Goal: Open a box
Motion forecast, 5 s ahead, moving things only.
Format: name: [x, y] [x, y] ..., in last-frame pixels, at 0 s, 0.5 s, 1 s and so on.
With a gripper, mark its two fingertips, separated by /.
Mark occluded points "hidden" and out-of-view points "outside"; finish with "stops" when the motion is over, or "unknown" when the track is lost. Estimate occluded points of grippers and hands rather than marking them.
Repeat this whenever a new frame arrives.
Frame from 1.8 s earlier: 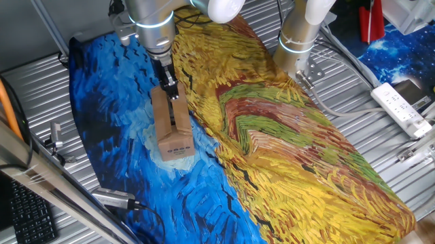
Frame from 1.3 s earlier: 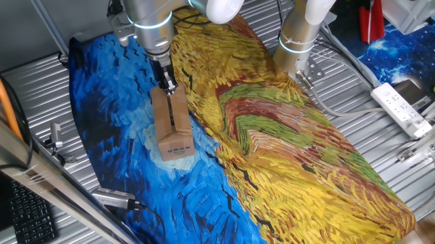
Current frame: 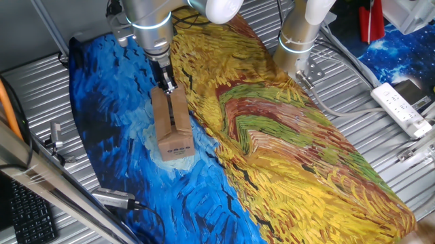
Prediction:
robot gripper: [170, 94]/[167, 90] [168, 95]/[165, 91] [166, 96]/[163, 92] [163, 101]/[160, 97] [163, 103]/[160, 100] [163, 103]/[160, 100] [162, 105]/[159, 102] [162, 107]/[160, 104] [164, 110]/[161, 107] [166, 111]/[163, 108] [170, 111]/[168, 107]

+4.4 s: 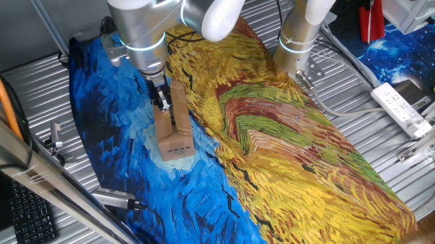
robot gripper: [165, 111]/[162, 108] [170, 111]/[167, 108] [172, 109]/[169, 106] [175, 108]/[172, 105] [178, 106]/[175, 103] [184, 104]/[182, 100] [192, 104]/[189, 100] [196, 104]/[194, 100] [200, 104]/[198, 100] [205, 104]/[202, 100] [205, 106]/[202, 103]

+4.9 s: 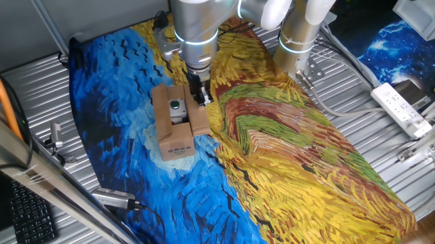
robot gripper: [205, 106]/[203, 102] [205, 107]/[202, 104] [204, 108]/[201, 105] [203, 110]/[200, 107] [202, 111]/[199, 108] [201, 112]/[198, 108] [201, 112]/[198, 108] [206, 106]/[203, 103] [206, 105]/[203, 102] [200, 106]/[197, 103] [193, 108]/[190, 104]

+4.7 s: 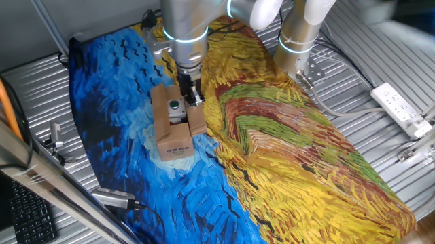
robot gripper: [196, 106]/[194, 103] [190, 109]/[187, 105] [183, 111]/[181, 108] [180, 111]/[177, 108] [176, 110]/[173, 107] [171, 109]/[168, 106] [166, 107]/[163, 104] [161, 106]/[158, 102] stops

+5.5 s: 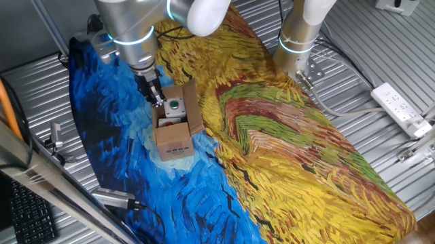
robot gripper: [158, 107]/[155, 104] [159, 106]/[156, 103] [156, 107]/[154, 104] [151, 109]/[148, 106] [145, 111]/[143, 107] [141, 112]/[139, 109] [138, 114]/[135, 111] [137, 119]/[135, 115] [139, 123]/[137, 119] stops

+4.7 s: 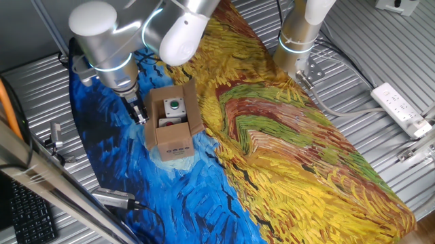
robot gripper: [142, 124]/[139, 121] [142, 124]/[139, 121] [143, 119]/[141, 116] [147, 113]/[144, 110] [160, 104]/[158, 101] [167, 102]/[164, 99] [169, 103]/[166, 100] stops

